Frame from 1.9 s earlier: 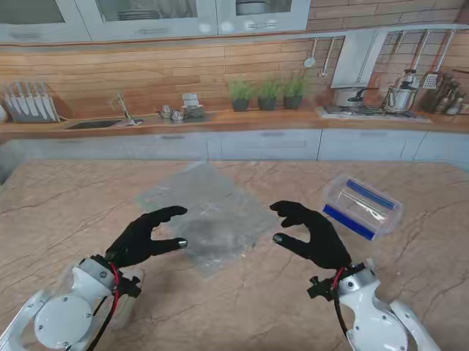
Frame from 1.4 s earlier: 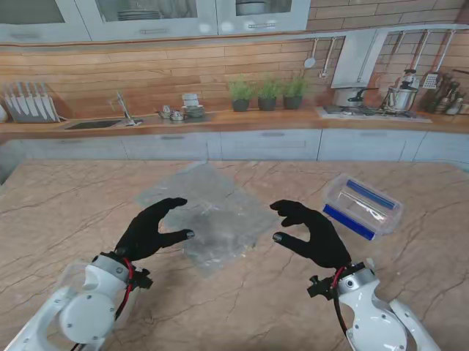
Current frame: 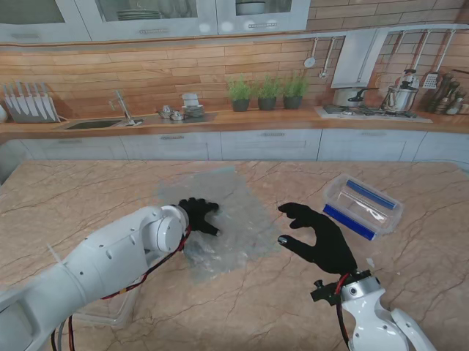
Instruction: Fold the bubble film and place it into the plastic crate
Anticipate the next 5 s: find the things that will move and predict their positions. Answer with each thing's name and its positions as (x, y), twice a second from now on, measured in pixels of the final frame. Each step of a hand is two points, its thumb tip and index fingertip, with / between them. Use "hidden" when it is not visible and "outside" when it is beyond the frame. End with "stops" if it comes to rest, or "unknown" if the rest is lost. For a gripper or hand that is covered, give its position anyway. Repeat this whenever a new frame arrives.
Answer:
translucent bubble film: (219, 221) (231, 236) (244, 252) (252, 262) stops
left black-gloved robot hand: (219, 233)/(218, 207) (229, 247)/(230, 220) (239, 262)/(243, 235) (243, 270)/(253, 245) (239, 266)/(256, 247) (232, 259)/(253, 244) (230, 253)/(251, 235) (224, 241)/(243, 219) (202, 208)/(209, 183) (186, 200)/(182, 180) (197, 206)/(193, 189)
right black-gloved robot hand: (279, 240)/(278, 208) (280, 239)/(279, 208) (280, 238)/(279, 208) (281, 237)/(279, 208) (281, 237)/(280, 208) (281, 236)/(280, 207) (281, 236)/(280, 207) (280, 236)/(279, 206) (272, 235)/(271, 206) (254, 221)/(253, 196) (253, 203)/(253, 178)

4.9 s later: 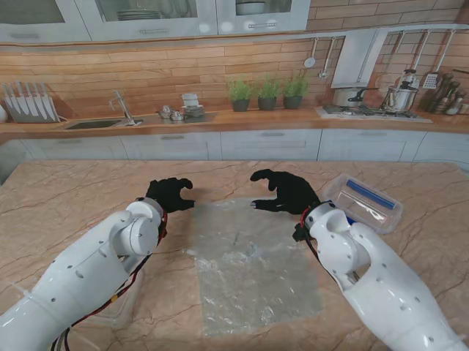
translucent bubble film: (252, 263) (252, 263) (252, 263) (253, 263) (251, 264) (250, 265) (254, 262) (253, 249) (248, 231) (249, 233) (250, 248)
left black-gloved robot hand: (195, 204)/(191, 186) (203, 215)/(200, 192) (207, 219)/(204, 192) (208, 218)/(205, 194) (208, 218)/(207, 196) (207, 216)/(209, 198) (203, 213)/(207, 200) (203, 199)/(206, 190) (204, 185)/(208, 177) (206, 204)/(213, 195) (201, 244)/(212, 239)
right black-gloved robot hand: (252, 204)/(251, 178) (257, 199)/(257, 175) (263, 199)/(262, 176) (268, 207)/(265, 183) (270, 216)/(264, 195) (272, 216)/(264, 201) (272, 207)/(268, 197) (267, 193)/(265, 185) (268, 184)/(267, 176) (278, 202)/(274, 195) (287, 240)/(280, 235)

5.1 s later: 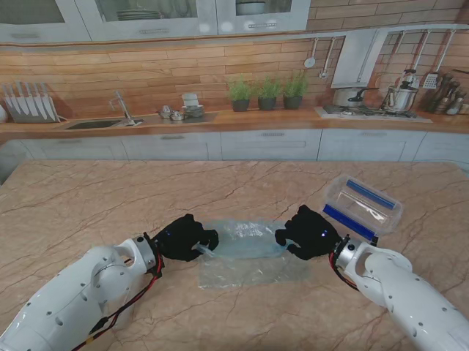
left black-gloved robot hand: (200, 252)/(212, 247) (204, 267)/(214, 260) (210, 282)/(217, 268) (211, 283)/(218, 265) (216, 276)/(221, 255) (231, 254)/(232, 238) (245, 245)/(243, 231) (244, 247)/(241, 235) (245, 245)/(242, 235) stops
right black-gloved robot hand: (289, 248)/(281, 243) (289, 255)/(282, 241) (287, 254)/(281, 233) (282, 245)/(275, 223) (280, 237)/(273, 215) (283, 232)/(277, 210) (286, 232)/(279, 208) (287, 236)/(281, 211) (288, 239)/(285, 217) (282, 229)/(279, 220) (271, 219)/(271, 211)

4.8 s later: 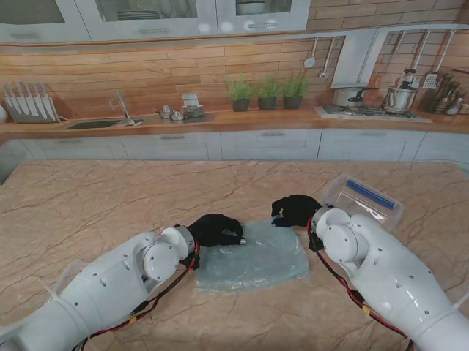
translucent bubble film: (252, 256) (254, 253) (249, 254) (239, 256) (238, 257) (241, 260) (241, 261) (240, 263) (238, 264) (231, 268) (230, 268)
left black-gloved robot hand: (244, 241)/(240, 235) (245, 243)/(241, 237) (245, 248)/(241, 236) (246, 243)/(238, 235) (239, 240)/(235, 236) (229, 232)/(231, 239) (234, 229)/(227, 239) (235, 228)/(232, 241) (234, 221)/(235, 243) (229, 213)/(221, 247) (236, 216)/(222, 249)
right black-gloved robot hand: (274, 223)/(273, 215) (267, 211)/(268, 203) (256, 211)/(257, 203) (246, 209)/(248, 202) (248, 204)/(251, 198) (251, 207)/(254, 200) (250, 208)/(253, 201) (248, 209)/(251, 202) (245, 210)/(248, 203) (232, 216)/(227, 212) (233, 217)/(229, 208)

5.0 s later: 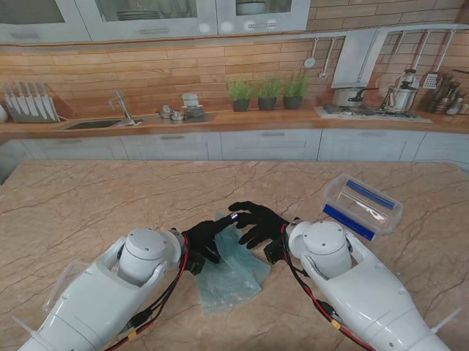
translucent bubble film: (230, 268) (229, 268) (228, 268) (229, 268) (229, 268) (227, 268) (227, 267) (230, 265) (231, 257) (231, 248) (230, 243)
left black-gloved robot hand: (236, 216)/(222, 249) (236, 237)/(222, 251) (233, 241)/(221, 250) (231, 241)/(222, 244) (232, 234)/(222, 242) (236, 231)/(223, 240) (238, 243)/(223, 239) (233, 244)/(222, 238) (226, 241)/(220, 234) (223, 236)/(218, 229) (223, 234)/(217, 227)
right black-gloved robot hand: (233, 217)/(229, 208) (229, 206)/(225, 196) (237, 205)/(235, 194) (241, 226)/(242, 218) (234, 236)/(235, 231) (233, 227)/(234, 221) (237, 223)/(237, 217) (247, 222)/(248, 216) (255, 222)/(258, 217) (251, 226)/(257, 220) (237, 228)/(245, 219)

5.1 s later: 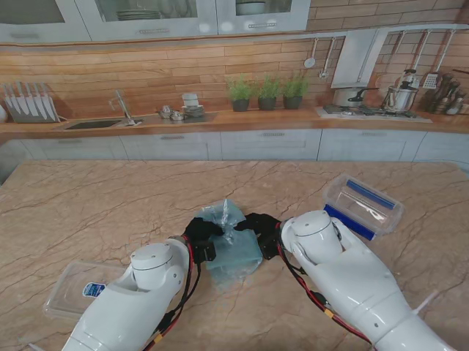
translucent bubble film: (229, 243) (231, 242) (232, 241) (238, 231) (240, 227) (236, 238) (234, 241) (235, 243) (236, 243) (228, 231) (220, 220)
left black-gloved robot hand: (223, 233)/(217, 227) (224, 233)/(217, 226) (226, 233)/(218, 225) (219, 217)/(212, 205) (216, 209)/(210, 188) (221, 222)/(217, 185) (224, 229)/(228, 190) (228, 231)/(231, 203) (229, 230)/(229, 215) (218, 219)/(214, 204) (207, 209)/(200, 193)
right black-gloved robot hand: (235, 228)/(243, 219) (237, 230)/(245, 221) (238, 233)/(247, 224) (244, 225)/(251, 210) (246, 222)/(251, 200) (241, 231)/(242, 207) (239, 233)/(238, 209) (239, 234)/(236, 211) (244, 234)/(239, 212) (280, 225)/(275, 203) (315, 217)/(311, 194)

